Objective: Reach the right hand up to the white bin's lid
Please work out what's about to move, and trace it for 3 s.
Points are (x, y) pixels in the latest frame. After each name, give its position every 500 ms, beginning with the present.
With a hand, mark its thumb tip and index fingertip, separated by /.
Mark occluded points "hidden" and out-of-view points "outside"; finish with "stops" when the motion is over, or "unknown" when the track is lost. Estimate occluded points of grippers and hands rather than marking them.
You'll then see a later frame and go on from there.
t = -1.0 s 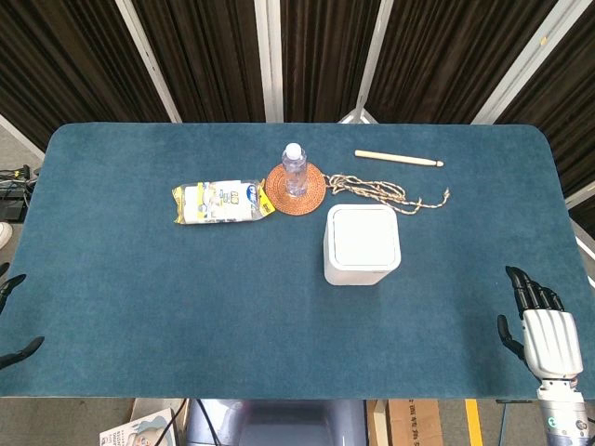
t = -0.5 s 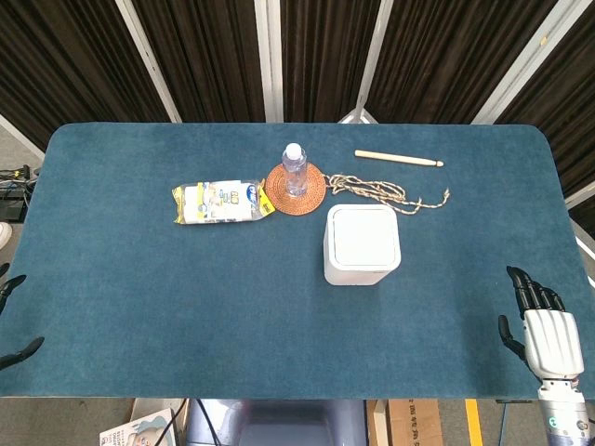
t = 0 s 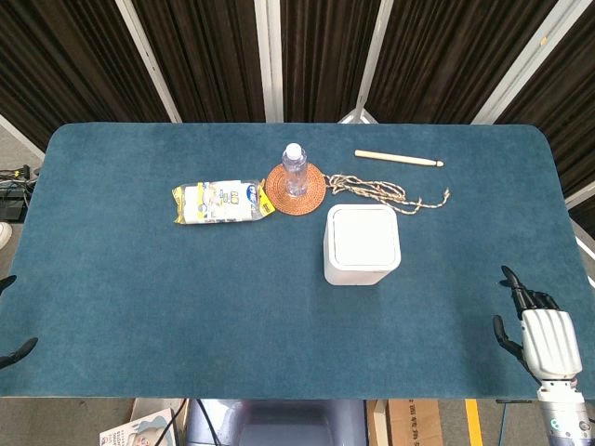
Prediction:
right robot hand: (497, 316)/(503, 267) (459, 291)/(444, 247) (412, 286)/(388, 249) (395, 284)/(372, 249) (394, 284)/(372, 255) (399, 281)/(377, 248) (405, 275)/(387, 239)

